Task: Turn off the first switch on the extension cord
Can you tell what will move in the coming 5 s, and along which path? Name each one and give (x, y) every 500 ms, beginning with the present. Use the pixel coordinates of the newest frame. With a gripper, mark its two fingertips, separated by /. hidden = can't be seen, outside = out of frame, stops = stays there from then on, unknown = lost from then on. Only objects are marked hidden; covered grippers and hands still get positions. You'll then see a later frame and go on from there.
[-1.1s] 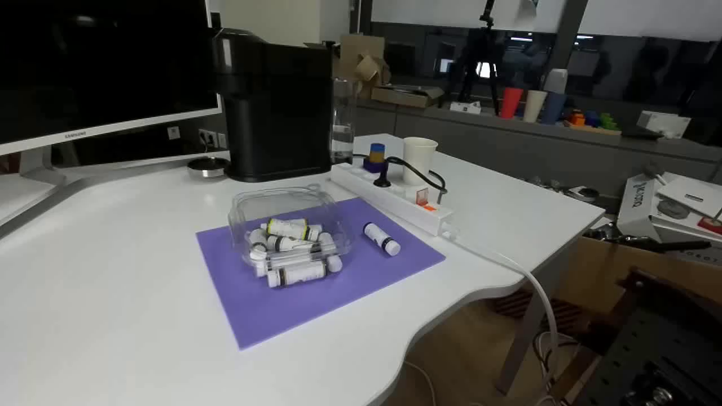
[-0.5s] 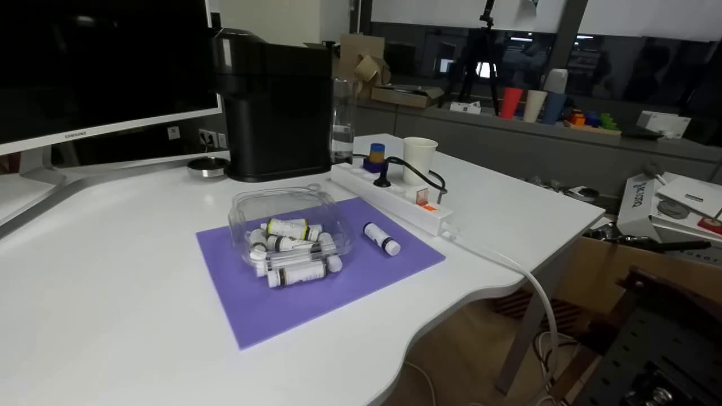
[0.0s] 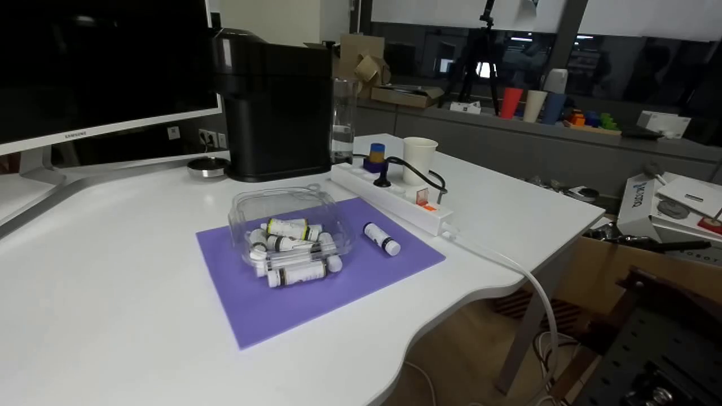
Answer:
gripper: outside outside (449, 61)/(410, 63) (440, 111)/(428, 113) (435, 136)/(435, 136) (436, 139)/(436, 139) (427, 157)/(427, 157) (423, 179)/(423, 179) (433, 188)/(432, 188) (438, 198)/(438, 198) (437, 199)/(437, 199)

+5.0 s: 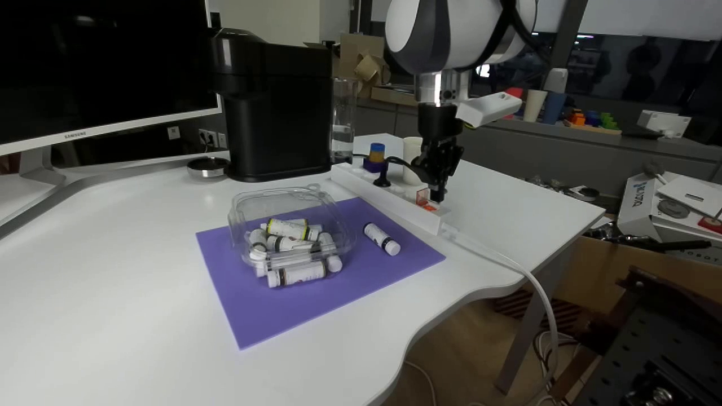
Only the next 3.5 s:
gripper: (437, 199)/(437, 199) (432, 205)/(432, 206) (431, 206)/(431, 206) (426, 207)/(426, 207) (420, 201)/(419, 201) (422, 164)/(412, 169) (432, 124)/(403, 134) (439, 108)/(397, 114)

